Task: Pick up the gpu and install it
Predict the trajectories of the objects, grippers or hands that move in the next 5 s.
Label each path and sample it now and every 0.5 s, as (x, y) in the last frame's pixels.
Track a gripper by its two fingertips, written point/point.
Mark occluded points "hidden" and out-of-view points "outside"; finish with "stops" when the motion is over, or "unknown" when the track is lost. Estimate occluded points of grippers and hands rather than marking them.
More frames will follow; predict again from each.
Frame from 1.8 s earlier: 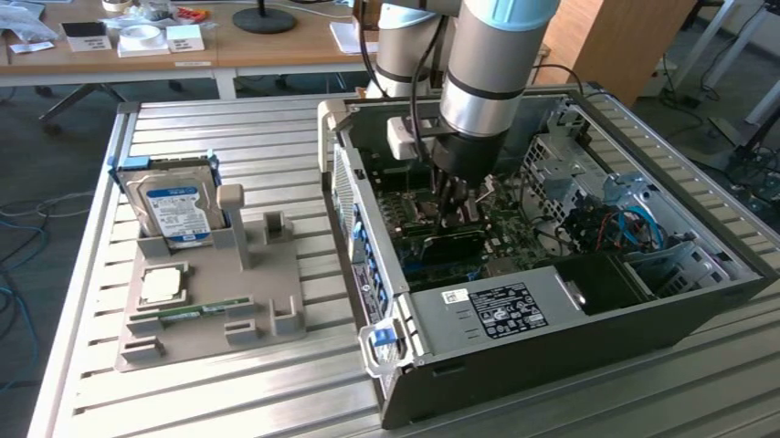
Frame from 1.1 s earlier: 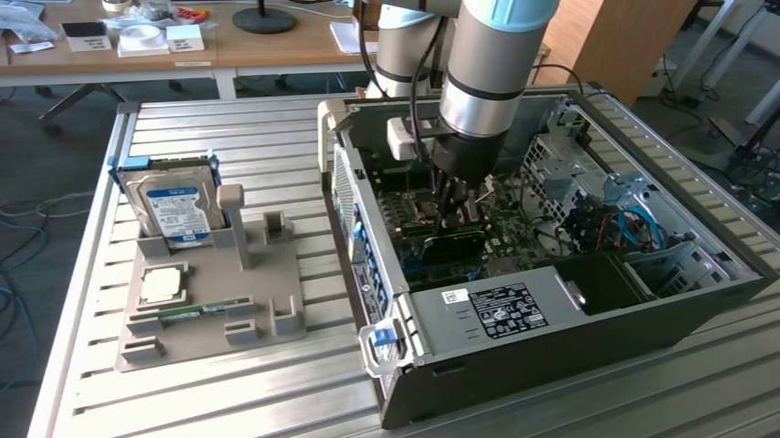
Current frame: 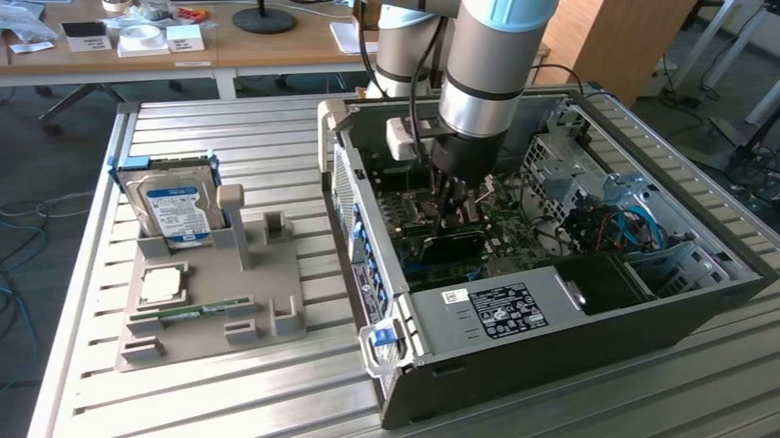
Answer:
gripper: (441, 233)/(441, 233) (441, 233)/(441, 233) (441, 233)/(441, 233) (441, 233)/(441, 234) (441, 233)/(441, 234) (441, 233)/(441, 234) (441, 231)/(441, 232) (443, 228)/(443, 228) (444, 223)/(444, 224) (445, 218)/(446, 219) (447, 213)/(447, 214)

